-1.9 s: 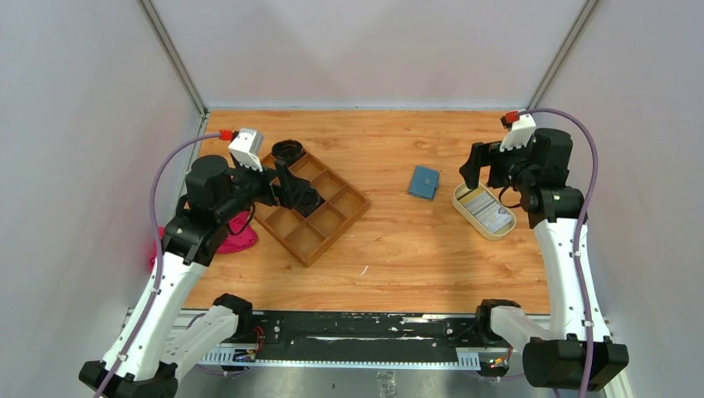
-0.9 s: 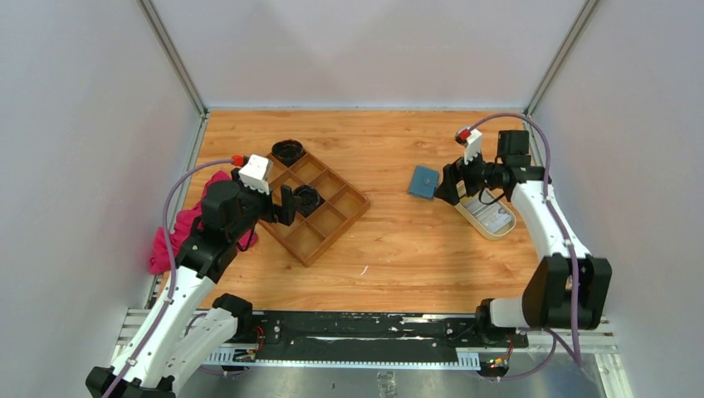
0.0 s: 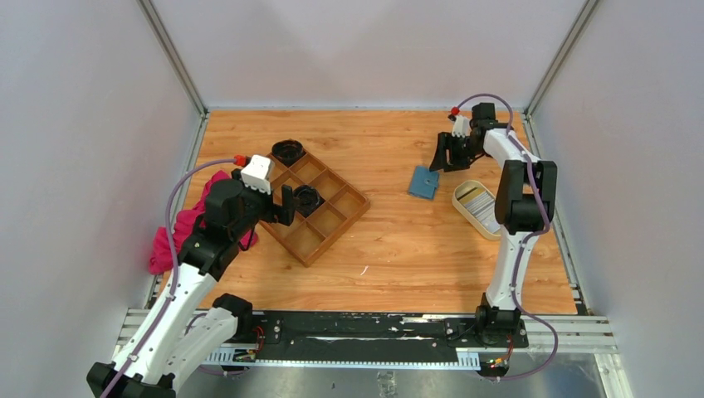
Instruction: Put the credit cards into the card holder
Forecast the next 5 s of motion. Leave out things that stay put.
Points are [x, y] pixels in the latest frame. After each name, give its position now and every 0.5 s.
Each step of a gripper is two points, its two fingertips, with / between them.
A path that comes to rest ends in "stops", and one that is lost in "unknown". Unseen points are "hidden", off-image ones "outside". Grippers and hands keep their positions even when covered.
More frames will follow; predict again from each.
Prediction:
blue card holder: [424, 183] [423, 183] [422, 184] [422, 184] [421, 184] [416, 190] [413, 210] [410, 231] [405, 242] [399, 248] [396, 253]
robot's left gripper: [267, 188]/[298, 199] [267, 189]/[298, 200] [267, 189]/[299, 200] [268, 190]/[299, 201] [269, 190]/[300, 201] [269, 191]/[300, 202] [283, 194]/[311, 205] [326, 236]/[344, 248] [343, 243]/[362, 259] [345, 243]/[361, 266] [368, 245]/[382, 267]
robot's right gripper: [430, 170]/[443, 171] [429, 175]/[436, 177] [428, 173]/[437, 175] [428, 172]/[435, 173] [426, 174]/[432, 176] [423, 176]/[423, 176] [420, 183]/[420, 183] [411, 216]/[411, 216] [406, 226]/[406, 226] [397, 236]/[397, 236] [395, 240]/[395, 240]

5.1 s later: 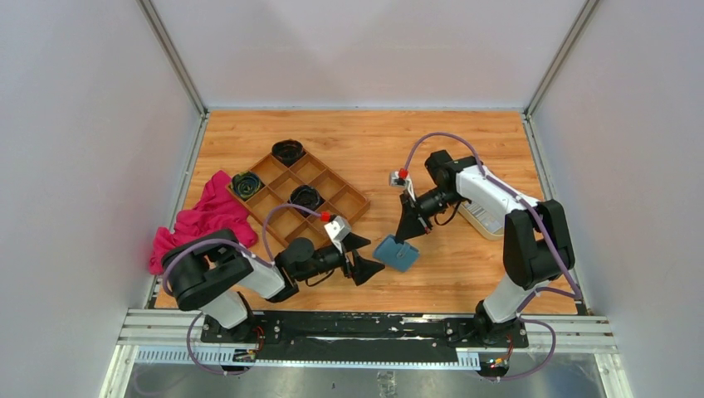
blue card holder: [396, 254] [396, 256] [394, 258] [393, 262] [393, 264] [390, 267] [387, 269] [382, 267] [380, 264] [387, 261] [386, 262]
robot's left gripper: [371, 243]/[385, 265] [388, 254]/[389, 256] [385, 256]/[385, 256] [384, 258]/[384, 258] [386, 260]/[386, 260] [385, 262]/[386, 262] [376, 262]/[376, 262] [372, 260]/[372, 260] [370, 261]/[370, 261] [381, 257]/[381, 257] [379, 257]/[379, 257]
robot's right gripper: [395, 241]/[395, 241] [394, 242]/[394, 242] [402, 244]/[400, 231] [404, 274]/[398, 254] [399, 272]/[393, 255] [396, 262]/[395, 259] [395, 265]/[395, 265] [401, 258]/[400, 255] [401, 258]/[400, 249] [386, 265]/[386, 265] [395, 250]/[395, 247]

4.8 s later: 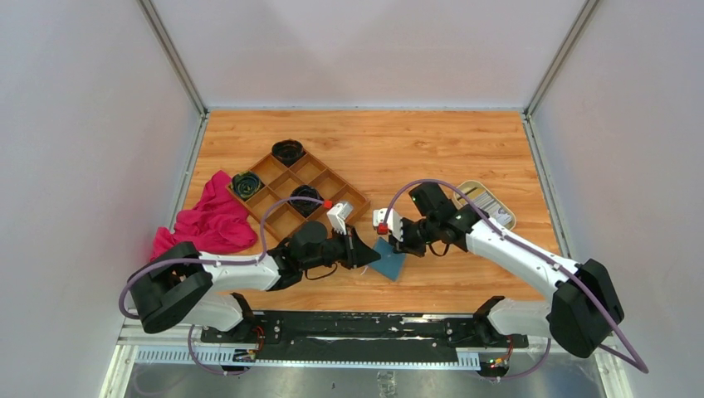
blue card holder: [387, 259] [385, 266] [384, 270] [384, 273] [386, 273] [390, 264] [393, 255] [394, 244] [395, 238] stops
robot's left gripper: [379, 256]/[380, 256] [378, 262]/[378, 262] [378, 267]/[378, 267] [377, 268]/[377, 269] [378, 272]/[378, 273] [356, 247]/[367, 262] [333, 239]/[348, 252] [344, 250]/[362, 265] [354, 249]/[377, 263] [363, 245]/[384, 257] [376, 240]/[376, 240]
robot's right gripper: [394, 251]/[394, 251] [396, 252]/[397, 245] [396, 266]/[394, 253] [398, 264]/[398, 254] [396, 264]/[396, 264] [399, 253]/[399, 253] [407, 241]/[407, 241] [411, 236]/[411, 236] stops

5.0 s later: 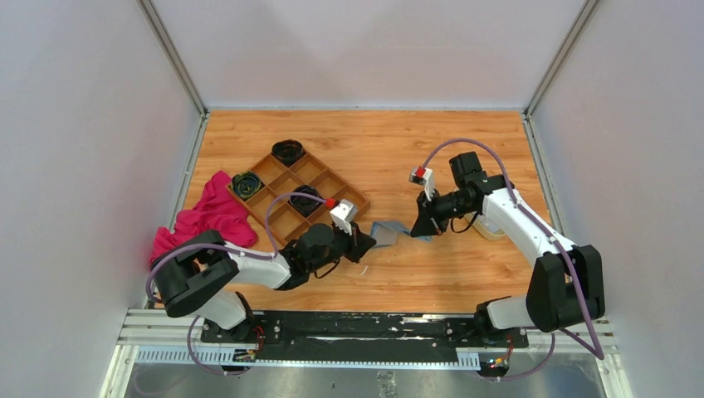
blue card holder: [394, 233] [401, 259] [408, 261] [412, 263] [412, 263] [412, 265] stops
robot's left gripper: [376, 240]/[376, 240] [383, 273]/[383, 273] [393, 273]/[393, 273] [391, 270]/[391, 270] [392, 269]/[392, 269] [388, 263]/[392, 264] [370, 250]/[376, 251] [344, 236]/[360, 245] [363, 266]/[374, 270] [375, 283]/[383, 285] [381, 291]/[389, 289]
robot's right gripper: [411, 234]/[411, 234] [420, 238]/[420, 238] [429, 242]/[429, 242] [431, 229]/[438, 222] [407, 250]/[407, 248] [417, 252]/[417, 251] [415, 255]/[415, 254] [410, 253]/[411, 252] stops

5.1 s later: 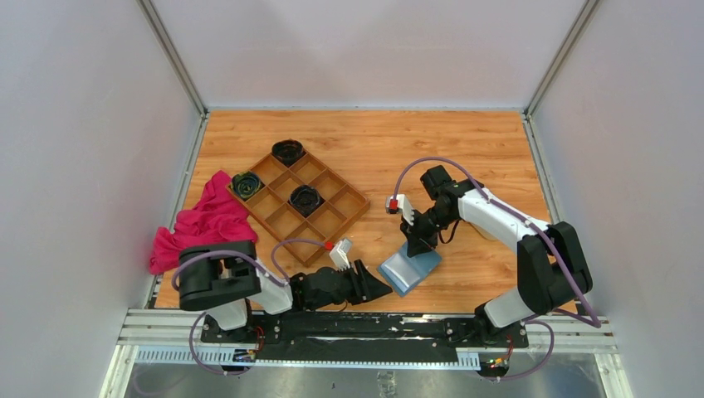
robot's left gripper: [384, 290]/[392, 288] [395, 285]/[401, 282] [400, 281]/[405, 278] [399, 283]/[406, 279] [401, 275]/[407, 271] [407, 259]/[412, 256] [412, 250]/[416, 248] [411, 249]/[414, 247] [405, 249]/[411, 248] [396, 252]/[402, 252] [395, 278]/[402, 279]
robot's right gripper: [408, 255]/[408, 254] [408, 256]/[408, 254] [408, 256]/[408, 254] [408, 255]/[408, 254] [408, 255]/[408, 254] [412, 247]/[412, 245] [415, 252]/[415, 252] [424, 261]/[424, 261] [425, 252]/[425, 252] [416, 259]/[416, 258] [414, 267]/[414, 266]

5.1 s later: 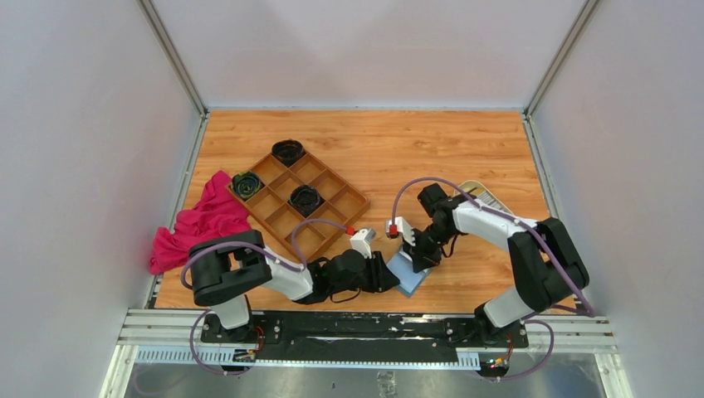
robot's left gripper: [392, 279]/[399, 280] [386, 260]/[395, 261] [379, 255]/[388, 256] [370, 247]/[379, 250] [339, 234]/[363, 247] [335, 240]/[358, 253] [343, 253]/[364, 264] [371, 255]/[389, 264] [381, 257]/[398, 266] [378, 253]/[395, 264] [347, 234]/[367, 251]
robot's right gripper: [414, 271]/[414, 270] [408, 269]/[408, 268] [411, 265]/[411, 263] [410, 263]/[409, 261] [410, 263]/[410, 260] [411, 261]/[411, 259] [413, 259]/[413, 256] [420, 244]/[420, 241] [466, 214]/[466, 201] [481, 213]/[482, 202] [484, 220]/[489, 217]

